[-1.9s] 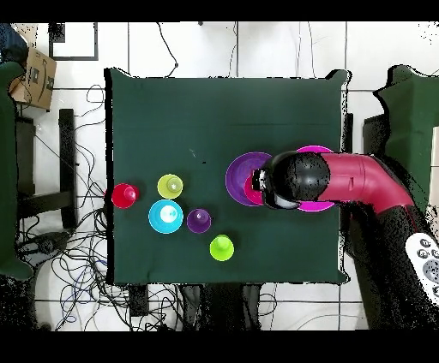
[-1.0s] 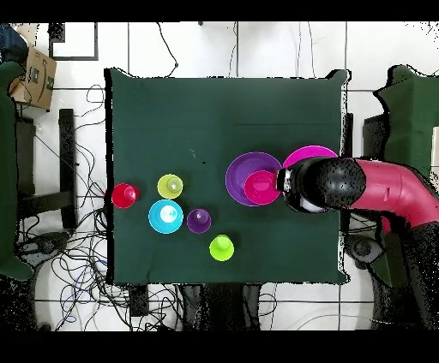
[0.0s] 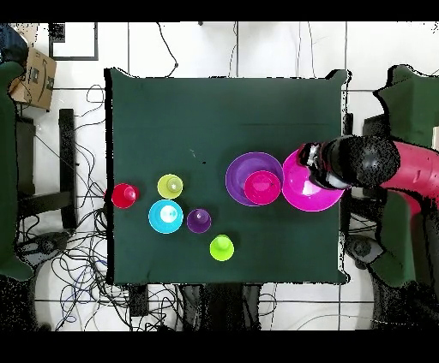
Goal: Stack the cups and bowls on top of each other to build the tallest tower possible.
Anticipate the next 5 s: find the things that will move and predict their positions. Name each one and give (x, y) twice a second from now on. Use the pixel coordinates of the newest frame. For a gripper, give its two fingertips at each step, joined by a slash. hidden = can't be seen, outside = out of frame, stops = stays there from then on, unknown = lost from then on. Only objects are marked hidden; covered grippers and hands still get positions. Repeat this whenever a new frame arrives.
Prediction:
gripper: (302, 159)/(317, 162) (315, 141)/(329, 145) (310, 131)/(324, 135) (296, 132)/(310, 134) (293, 128)/(307, 131) (301, 130)/(315, 133) (300, 139)/(314, 142) (296, 137)/(309, 142) (288, 140)/(301, 146) (287, 149)/(299, 154) (289, 156)/(301, 161)

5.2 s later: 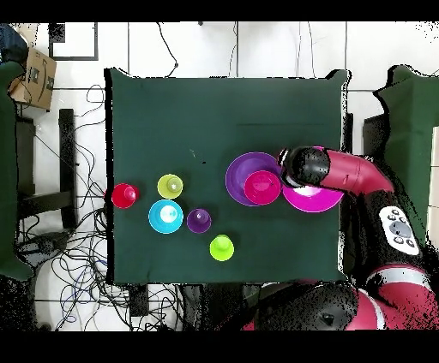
large magenta bowl: (314, 179) (315, 180) (316, 180) (318, 180) (319, 181) (320, 181) (324, 184) (327, 185) (328, 189) (328, 199) (327, 200)
gripper: (288, 159)/(300, 164) (286, 164)/(297, 169) (285, 167)/(296, 173) (284, 171)/(295, 176) (285, 172)/(296, 178) (285, 173)/(296, 178) (295, 173)/(298, 174) (301, 172)/(302, 172) (304, 174)/(304, 174) (305, 180)/(305, 180) (304, 184)/(304, 184)

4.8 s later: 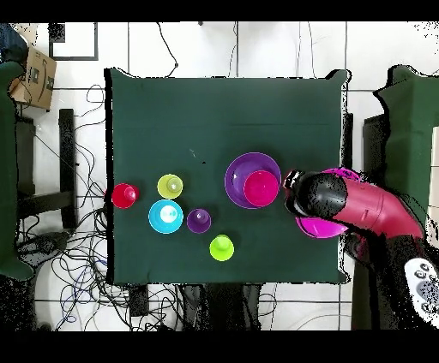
large magenta bowl: (330, 203) (324, 196) (298, 190) (272, 187) (267, 190) (270, 198) (268, 199) (264, 204) (263, 204) (265, 205) (261, 201)
gripper: (305, 184)/(305, 184) (298, 177)/(298, 177) (275, 169)/(275, 169) (243, 170)/(243, 170) (241, 173)/(241, 173) (245, 179)/(245, 179) (241, 184)/(241, 184) (241, 184)/(241, 184) (241, 184)/(241, 184) (242, 184)/(242, 184) (239, 182)/(239, 182)

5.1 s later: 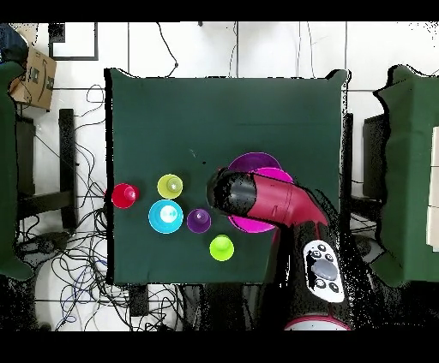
large magenta bowl: (260, 200) (261, 192) (259, 192) (260, 192) (261, 192) (261, 191) (261, 190) (261, 188) (261, 187) (262, 185) (262, 183)
gripper: (239, 181)/(239, 181) (240, 172)/(240, 172) (242, 170)/(242, 170) (244, 168)/(244, 168) (245, 168)/(245, 168) (245, 167)/(245, 167) (245, 165)/(245, 165) (244, 164)/(244, 164) (245, 162)/(245, 162) stops

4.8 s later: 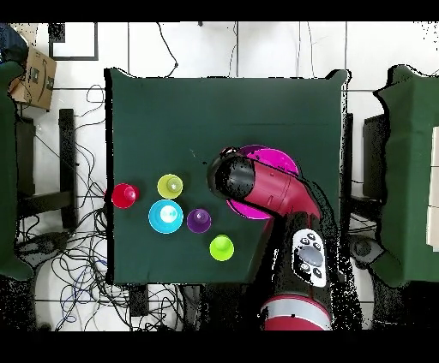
large magenta bowl: (262, 184) (263, 182) (263, 180) (265, 178) (265, 177) (264, 177) (264, 177) (263, 178) (256, 182) (249, 188) (246, 191)
gripper: (244, 160)/(244, 160) (244, 158)/(244, 158) (245, 156)/(245, 156) (244, 155)/(244, 155) (244, 156)/(244, 156) (243, 156)/(243, 156) (242, 156)/(242, 156) (240, 158)/(240, 158) (234, 160)/(234, 160) (229, 165)/(229, 165) (238, 164)/(238, 164)

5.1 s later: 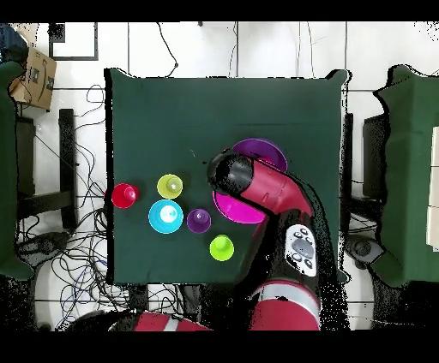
large magenta bowl: (246, 192) (247, 191) (248, 192) (249, 193) (246, 198) (253, 199) (264, 194) (272, 188) (275, 182) (273, 172) (268, 165)
gripper: (241, 163)/(241, 163) (244, 162)/(244, 162) (243, 164)/(243, 164) (234, 167)/(234, 167) (229, 173)/(229, 173) (235, 176)/(235, 176) (250, 168)/(250, 168) (258, 161)/(258, 161) (262, 157)/(262, 157) (261, 141)/(261, 141) (254, 135)/(254, 135)

